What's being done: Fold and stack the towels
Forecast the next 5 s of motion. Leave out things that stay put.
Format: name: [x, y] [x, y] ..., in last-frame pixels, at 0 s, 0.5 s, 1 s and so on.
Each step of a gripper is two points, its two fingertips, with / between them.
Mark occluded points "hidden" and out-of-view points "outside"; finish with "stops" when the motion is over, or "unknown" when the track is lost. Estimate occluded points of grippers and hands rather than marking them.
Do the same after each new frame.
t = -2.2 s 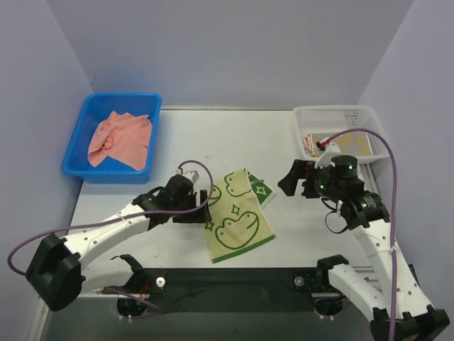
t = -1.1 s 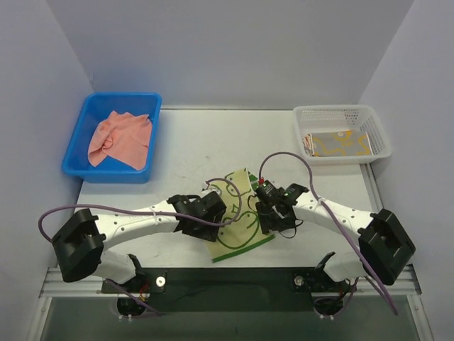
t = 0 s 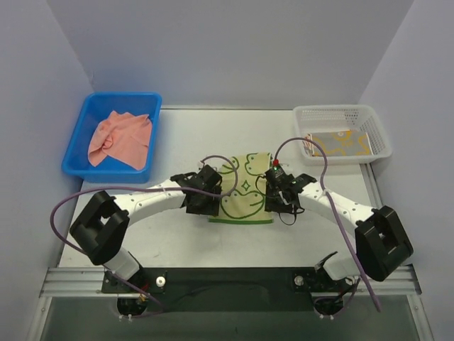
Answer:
green and yellow patterned towel: [243, 190] [243, 190] [243, 190] [243, 189] [246, 186] [249, 168] [275, 175] [287, 184] [225, 166] [208, 185] [215, 204]
robot's left gripper: [199, 212]/[215, 213] [202, 218]/[217, 219] [204, 216]/[217, 217] [211, 215]/[215, 214] [211, 215]/[211, 215] [205, 133]/[205, 133] [181, 103]/[181, 103] [188, 161]/[203, 160] [164, 164]/[185, 160] [158, 197]/[178, 194] [174, 207]/[191, 204]
robot's right gripper: [268, 209]/[275, 210] [266, 214]/[273, 214] [265, 215]/[272, 215] [264, 216]/[270, 217] [268, 217]/[268, 217] [279, 137]/[280, 137] [301, 119]/[301, 119] [271, 131]/[271, 131] [226, 103]/[226, 103] [237, 223]/[238, 222] [231, 214]/[241, 210]

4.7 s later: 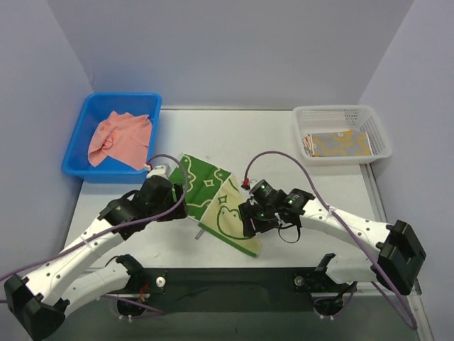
green and yellow patterned towel: [215, 204] [215, 204] [215, 204] [217, 201] [224, 200] [232, 202] [232, 202] [233, 203] [236, 205] [236, 208] [236, 212]
robot's left gripper: [167, 211]/[188, 208] [174, 202]/[188, 198] [177, 205]/[190, 202] [178, 203]/[190, 199] [178, 202]/[190, 198] [178, 201]/[192, 197] [182, 194]/[196, 191] [197, 169]/[214, 168] [199, 164]/[216, 164] [204, 194]/[220, 195] [201, 195]/[220, 197]
robot's right gripper: [243, 232]/[253, 228] [213, 212]/[221, 208] [211, 222]/[219, 217] [231, 213]/[231, 213] [276, 208]/[280, 209] [262, 198]/[275, 198] [266, 211]/[277, 212] [249, 247]/[262, 247] [247, 186]/[253, 186] [250, 198]/[254, 198] [251, 198]/[258, 198]

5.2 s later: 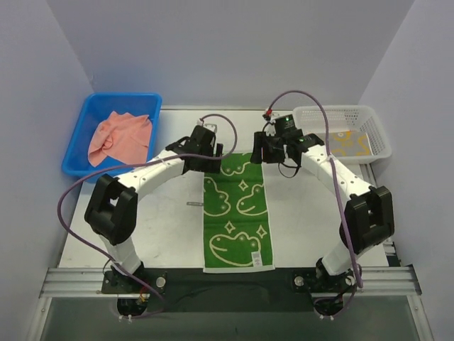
green and yellow patterned towel: [236, 212] [236, 212] [236, 212] [236, 211] [236, 211] [236, 211] [236, 211] [236, 210] [234, 198] [233, 179] [233, 180]
robot's left gripper: [198, 166]/[218, 168] [197, 149]/[211, 151] [199, 149]/[212, 151] [203, 150]/[211, 152] [204, 150]/[210, 151] [204, 150]/[210, 151] [205, 150]/[209, 151] [205, 150]/[207, 150] [206, 142]/[209, 143] [207, 116]/[209, 116] [206, 138]/[208, 138]
robot's right gripper: [252, 159]/[261, 158] [257, 147]/[266, 145] [255, 150]/[264, 148] [253, 148]/[263, 146] [255, 148]/[261, 147] [252, 150]/[258, 148] [252, 150]/[252, 150] [257, 150]/[257, 150] [259, 132]/[259, 132] [262, 121]/[262, 121] [262, 130]/[262, 130]

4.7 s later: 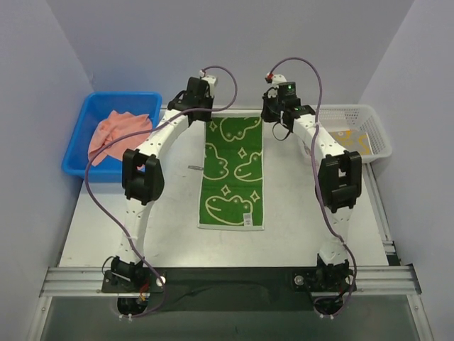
green and yellow patterned towel: [233, 173] [233, 185] [230, 198] [231, 198] [236, 184] [238, 180] [238, 182] [238, 183] stops
robot's left gripper: [207, 115]/[209, 116] [204, 146]/[207, 147] [205, 195]/[207, 195] [201, 211]/[203, 211] [206, 195]/[208, 195] [211, 175]/[213, 175] [208, 164]/[210, 164] [208, 198]/[210, 198] [209, 202]/[212, 202] [211, 194]/[213, 194] [213, 205]/[216, 205]
robot's right gripper: [264, 113]/[264, 113] [263, 144]/[263, 144] [262, 186]/[262, 186] [256, 217]/[256, 217] [265, 196]/[265, 196] [267, 172]/[268, 172] [269, 163]/[269, 163] [268, 194]/[268, 194] [268, 194]/[268, 194] [270, 185]/[270, 185] [271, 189]/[271, 189]

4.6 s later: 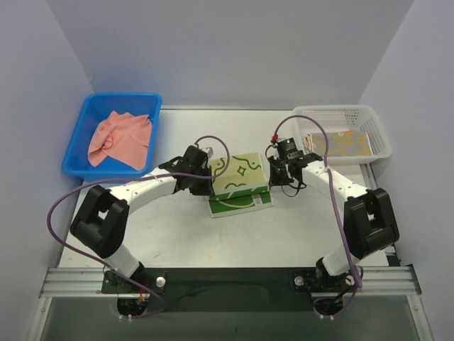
green and yellow patterned towel: [240, 185] [241, 185] [242, 186] [243, 187] [244, 189] [244, 191] [243, 193] [242, 198] stops
robot's left gripper: [211, 194]/[213, 194] [214, 205]/[217, 205] [214, 201]/[216, 201] [220, 205]/[222, 205] [223, 209]/[225, 209] [222, 207]/[235, 209] [225, 216]/[232, 216] [211, 214]/[230, 216] [220, 168]/[230, 164] [216, 174]/[223, 170] [215, 175]/[220, 171]
robot's right gripper: [271, 182]/[271, 182] [272, 194]/[272, 194] [272, 188]/[272, 188] [274, 182]/[274, 182] [275, 193]/[277, 194] [273, 181]/[281, 181] [272, 203]/[276, 204] [263, 191]/[277, 197] [239, 145]/[252, 155] [232, 152]/[244, 162] [245, 152]/[255, 162]

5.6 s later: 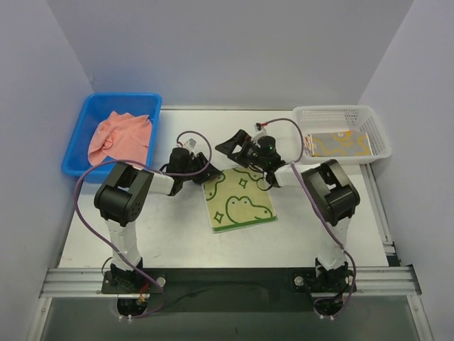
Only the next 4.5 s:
green and yellow patterned towel: [239, 199] [242, 198] [241, 198] [238, 198] [238, 200] [238, 211] [237, 219] stops
robot's left gripper: [215, 175]/[221, 172] [215, 176]/[220, 172] [209, 176]/[215, 173] [204, 171]/[211, 168] [211, 195]/[215, 194] [212, 211]/[218, 211] [196, 173]/[212, 178] [196, 183]/[205, 188] [199, 190]/[205, 193] [201, 191]/[205, 193]
robot's right gripper: [220, 148]/[231, 155] [233, 156]/[243, 164] [246, 152]/[255, 162] [252, 152]/[263, 158] [256, 195]/[262, 197] [258, 242]/[263, 242] [262, 178]/[270, 177] [258, 178]/[265, 175] [257, 182]/[263, 178] [258, 185]/[262, 182]

